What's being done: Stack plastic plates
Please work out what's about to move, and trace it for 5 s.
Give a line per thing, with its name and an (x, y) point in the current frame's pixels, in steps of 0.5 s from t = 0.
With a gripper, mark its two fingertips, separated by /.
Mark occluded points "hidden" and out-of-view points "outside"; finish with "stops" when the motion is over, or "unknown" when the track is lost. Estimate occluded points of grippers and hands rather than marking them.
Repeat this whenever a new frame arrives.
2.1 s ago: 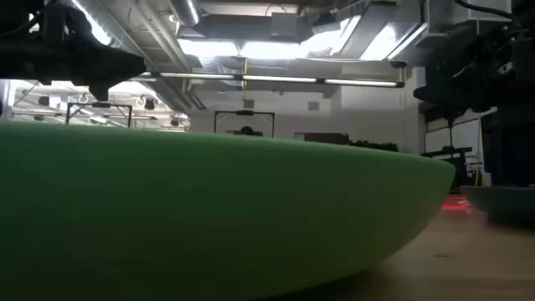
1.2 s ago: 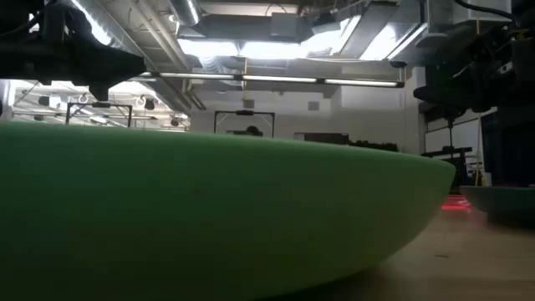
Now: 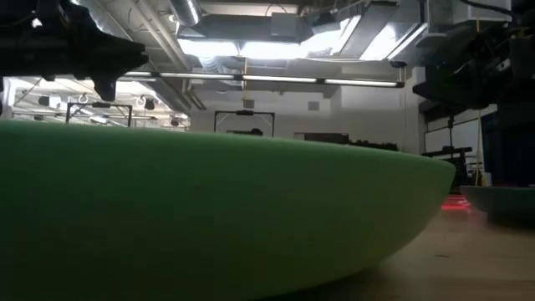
light green plate: (192, 209) (192, 209) (192, 209) (192, 209) (192, 209) (192, 209) (190, 141) (188, 72) (212, 64) (271, 118) (264, 151)
robot's left gripper: (148, 60)/(145, 52) (162, 52)/(158, 42) (188, 33)/(186, 23) (195, 72)/(191, 49) (138, 126)/(137, 101) (121, 195)/(120, 181) (120, 203)/(119, 200) (129, 164)/(129, 163) (235, 83)/(235, 82) (247, 106)/(247, 106) (233, 133)/(233, 133)
robot's right gripper: (415, 86)/(415, 86) (412, 85)/(412, 85) (415, 81)/(415, 81) (429, 71)/(429, 71) (429, 70)/(429, 71) (429, 71)/(429, 71) (426, 75)/(426, 75) (423, 83)/(423, 83) (420, 84)/(420, 84) (420, 84)/(420, 84) (416, 88)/(415, 88)

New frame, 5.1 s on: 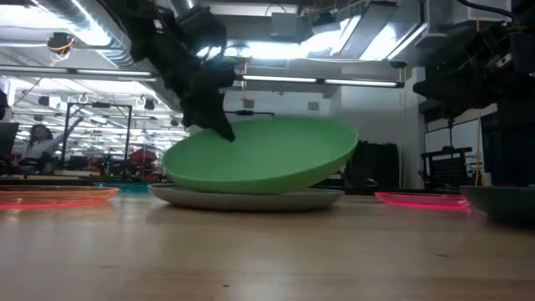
light green plate: (260, 156) (253, 162) (252, 172) (242, 174) (244, 177) (245, 180) stops
dark teal plate: (512, 203) (512, 203) (512, 203) (512, 203) (512, 203) (512, 203) (512, 203) (512, 203) (512, 203) (511, 201) (507, 187)
robot's left gripper: (229, 142)/(229, 142) (225, 148)/(225, 148) (219, 147)/(223, 144) (253, 76)/(253, 72) (235, 55)/(232, 47) (219, 57)/(215, 49) (219, 58)/(215, 50) (220, 58)/(215, 50) (219, 59)/(215, 50) (219, 63)/(214, 55) (219, 63)/(215, 55)
robot's right gripper: (416, 88)/(415, 88) (415, 89)/(415, 89) (413, 96)/(411, 100) (410, 90)/(404, 102) (388, 84)/(384, 95) (389, 87)/(385, 101) (410, 113)/(399, 127) (414, 92)/(402, 106) (459, 141)/(443, 150) (511, 156)/(483, 160) (524, 197)/(500, 195)

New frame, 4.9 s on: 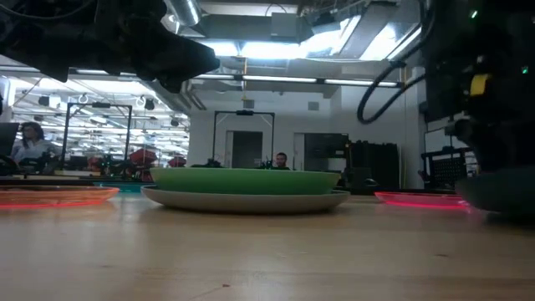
dark teal plate: (510, 191) (498, 178) (498, 198) (487, 204) (484, 205) (484, 205) (421, 186) (343, 163) (265, 140) (248, 148) (247, 164)
robot's right gripper: (523, 193)/(498, 190) (514, 197)/(492, 197) (497, 174)/(478, 178) (495, 187)/(478, 186) (499, 185)/(484, 183) (490, 200)/(484, 201) (460, 168)/(460, 168) (354, 98)/(354, 99) (286, 126)/(286, 126) (277, 151)/(277, 151) (276, 150)/(281, 154)

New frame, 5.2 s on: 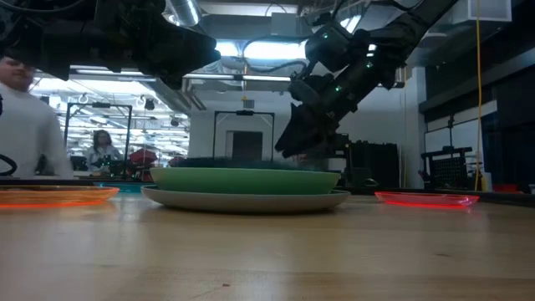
opaque peach plate: hidden hidden hidden hidden hidden hidden (275, 158) (262, 133) (254, 152) hidden hidden
robot's right gripper: (277, 143)/(284, 150) (303, 136)/(311, 139) (295, 165)/(303, 169) (291, 187)/(300, 190) (293, 189)/(298, 190) (295, 187)/(295, 187) (298, 148)/(298, 148) (279, 127)/(280, 128) (272, 141)/(273, 141) (263, 151)/(266, 153) (301, 112)/(303, 118)

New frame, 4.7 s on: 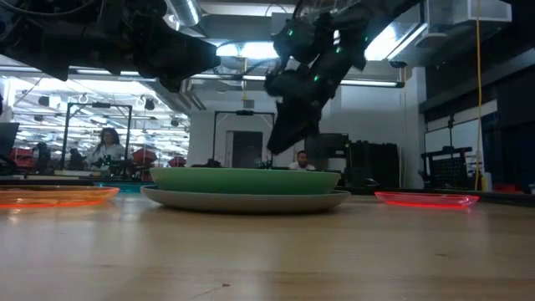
translucent pink plate: (426, 200) (426, 200) (426, 200) (426, 200) (426, 200) (421, 199) (400, 191) (363, 173) (327, 146) (295, 130) (270, 141)
robot's right gripper: (270, 141)/(274, 145) (338, 123)/(337, 128) (413, 166)/(409, 167) (428, 190)/(422, 188) (428, 206)/(424, 201) (424, 204)/(424, 204) (400, 184)/(400, 184) (368, 159)/(368, 159) (338, 131)/(338, 131) (312, 107)/(311, 107) (287, 133)/(287, 133)

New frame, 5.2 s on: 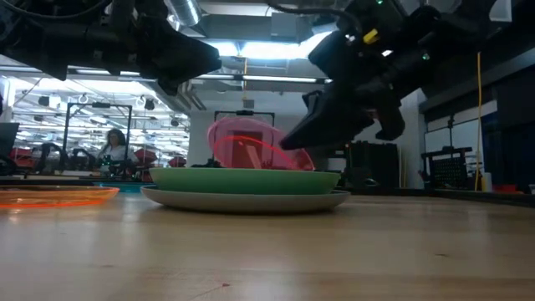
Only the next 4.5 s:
robot's left gripper: (221, 63)/(219, 55) (221, 65)/(219, 56) (220, 70)/(218, 62) (216, 115)/(221, 112) (201, 147)/(207, 146) (196, 156)/(202, 155) (177, 162)/(181, 164) (160, 169)/(167, 170) (147, 179)/(153, 182) (150, 188)/(156, 192)
robot's right gripper: (281, 141)/(281, 141) (281, 144)/(278, 143) (323, 115)/(316, 118) (341, 136)/(337, 136) (340, 138)/(338, 140) (332, 136)/(333, 135) (332, 139)/(333, 138) (335, 144)/(337, 144) (334, 142)/(335, 142) (333, 140)/(335, 139)

